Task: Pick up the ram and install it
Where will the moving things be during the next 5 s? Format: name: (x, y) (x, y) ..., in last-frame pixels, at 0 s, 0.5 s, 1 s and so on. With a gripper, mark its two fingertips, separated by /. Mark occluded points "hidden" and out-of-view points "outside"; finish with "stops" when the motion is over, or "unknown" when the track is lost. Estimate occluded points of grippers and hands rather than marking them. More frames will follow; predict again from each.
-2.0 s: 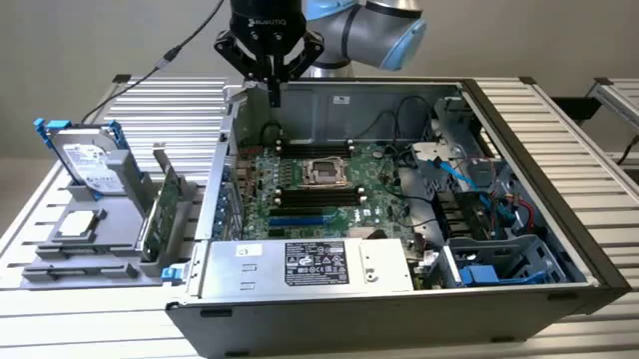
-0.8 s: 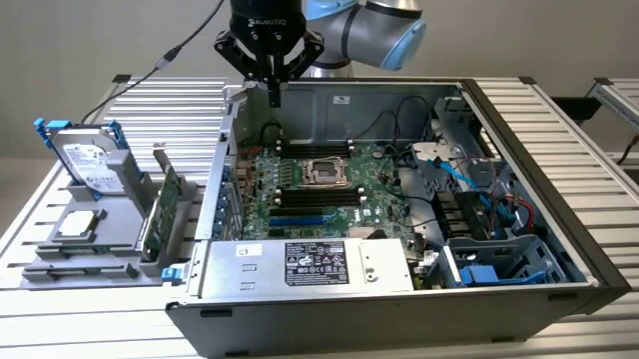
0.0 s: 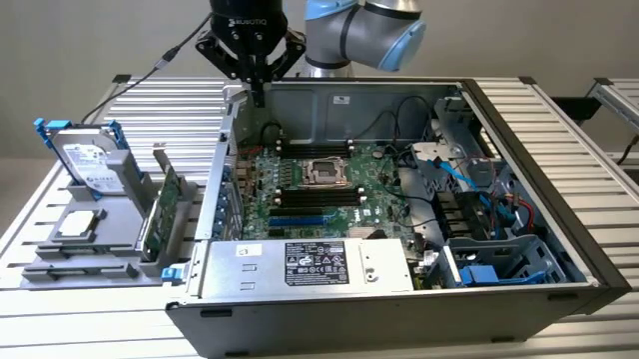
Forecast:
gripper: (260, 103)/(259, 103) (243, 103)/(242, 103) (226, 104)/(225, 104) (208, 105)/(208, 105) (191, 106)/(191, 106) (174, 106)/(173, 106) (156, 107)/(156, 107) (139, 108)/(138, 108) (120, 111)/(119, 111) (103, 117)/(102, 117) (88, 126)/(87, 126)

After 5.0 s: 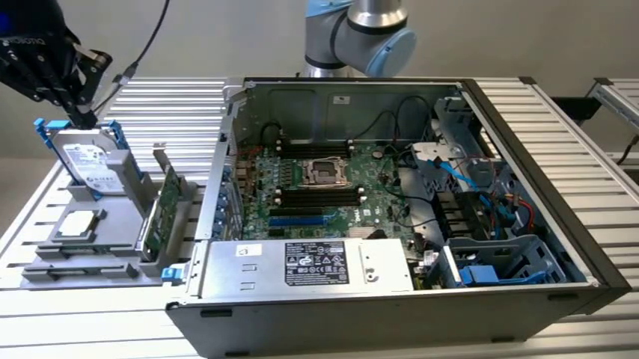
gripper: (88, 126)/(87, 126) (72, 135)/(71, 135) (55, 145)/(54, 145) (39, 148)/(39, 148) stops

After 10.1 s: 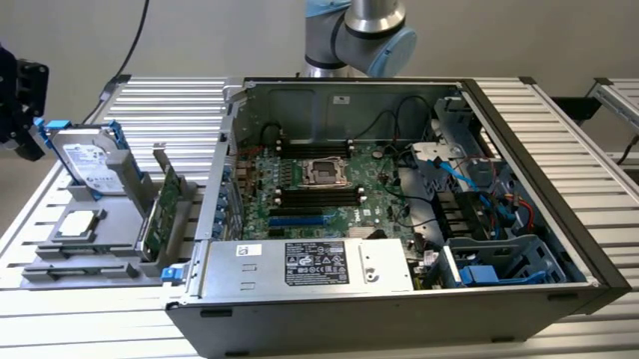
gripper: (33, 157)/(32, 157) (32, 157)/(32, 158) (31, 158)/(31, 158) (31, 159)/(30, 159) (30, 159)/(29, 160) (31, 159)/(29, 161) (35, 154)/(25, 166) (37, 158)/(25, 174) (37, 170)/(24, 186) (37, 181)/(25, 198) (39, 189)/(27, 207)

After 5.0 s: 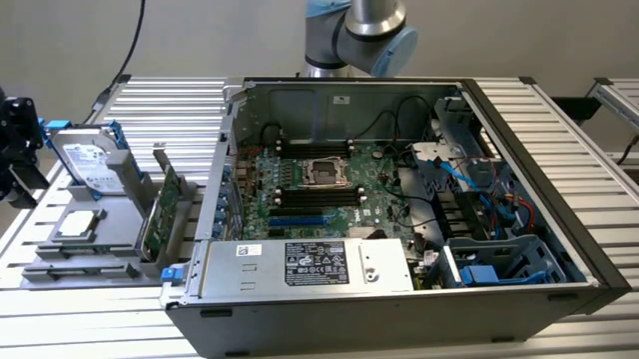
gripper: (39, 189)/(27, 207) (42, 196)/(31, 213) (46, 201)/(35, 218) (49, 206)/(40, 223) (53, 210)/(44, 228) (57, 215)/(48, 232) (60, 219)/(52, 236) (63, 223)/(56, 240) (67, 227)/(60, 244) (70, 231)/(63, 248) (73, 235)/(67, 252)

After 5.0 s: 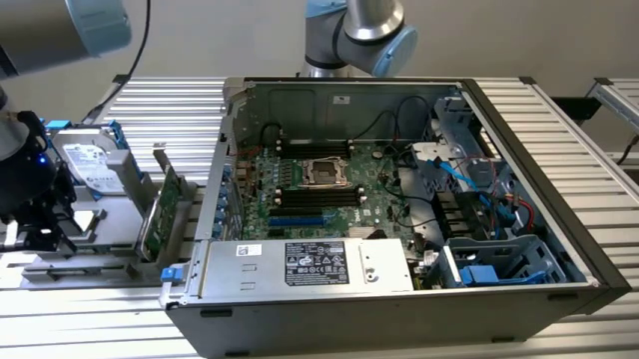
gripper: (73, 235)/(67, 252) (76, 243)/(70, 260) (83, 250)/(77, 267) (86, 255)/(81, 272) (88, 258)/(83, 275) (87, 263)/(82, 280) (90, 266)/(85, 282) stops

